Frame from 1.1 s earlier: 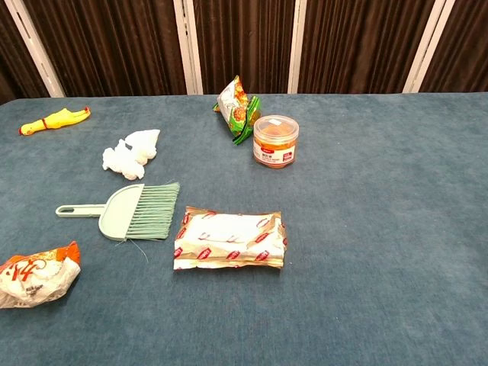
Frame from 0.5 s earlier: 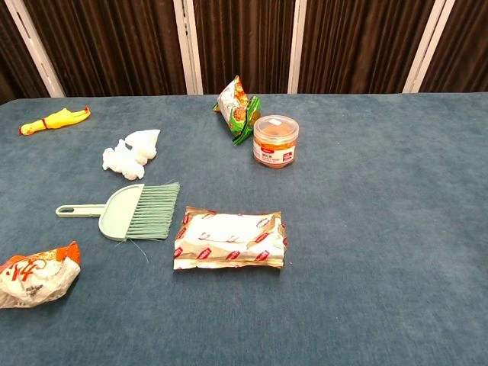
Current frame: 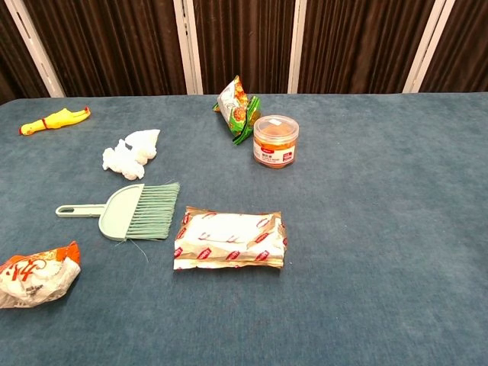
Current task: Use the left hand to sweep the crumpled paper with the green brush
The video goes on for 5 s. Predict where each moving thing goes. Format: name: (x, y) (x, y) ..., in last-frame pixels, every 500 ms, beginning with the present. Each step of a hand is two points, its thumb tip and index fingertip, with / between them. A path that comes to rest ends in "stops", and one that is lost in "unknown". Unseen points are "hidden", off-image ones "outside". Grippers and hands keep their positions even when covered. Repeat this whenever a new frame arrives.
green hand brush: (126, 211) (126, 211) (126, 211) (126, 211) (126, 211) (126, 211) (126, 211) (126, 211) (124, 207) (129, 178) (147, 124)
left robot hand with orange fingertips: outside outside outside outside outside (60, 208)/(82, 178) (77, 213)/(92, 191) (87, 217)/(99, 199) (87, 206)/(97, 193) (90, 166)/(100, 154) (112, 106)/(120, 96)

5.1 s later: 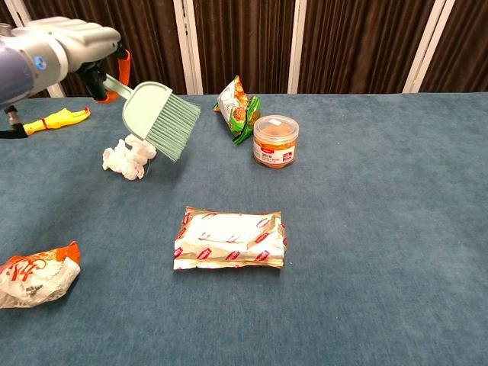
green hand brush: (151, 114) (143, 138) (102, 133) (83, 113) (94, 141) (52, 145) (31, 110) (65, 107) (59, 125) (31, 109) (0, 84)
crumpled white paper wad: (124, 161) (122, 161) (102, 166) (73, 173) (73, 173) (57, 169) (46, 165) stops
crumpled white paper with pointed corner: (143, 145) (141, 145) (120, 143) (92, 140) (92, 140) (90, 138) (88, 137) (88, 137) (81, 139) (70, 139) (59, 139)
left robot hand with orange fingertips: (116, 95)/(124, 85) (110, 121)/(117, 112) (67, 116)/(74, 107) (48, 93)/(56, 84) (62, 119)/(72, 111) (24, 123)/(28, 114) (0, 90)/(2, 81) (31, 91)/(35, 82) (25, 113)/(28, 104) outside outside

